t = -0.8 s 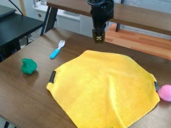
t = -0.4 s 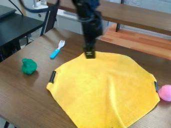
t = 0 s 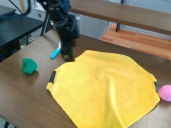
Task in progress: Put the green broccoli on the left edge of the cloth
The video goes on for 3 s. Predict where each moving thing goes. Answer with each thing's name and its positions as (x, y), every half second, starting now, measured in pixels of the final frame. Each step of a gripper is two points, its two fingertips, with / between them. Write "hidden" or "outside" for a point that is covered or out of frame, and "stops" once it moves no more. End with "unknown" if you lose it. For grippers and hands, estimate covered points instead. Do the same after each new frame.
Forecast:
green broccoli toy: (29, 67) (29, 67) (29, 67) (31, 66) (39, 66) (48, 65) (57, 64)
black robot gripper: (70, 61)/(70, 55) (51, 62)/(52, 55) (36, 64)/(38, 57) (29, 66)/(32, 59) (39, 65)/(41, 59) (49, 64)/(50, 59) (59, 64)/(59, 59)

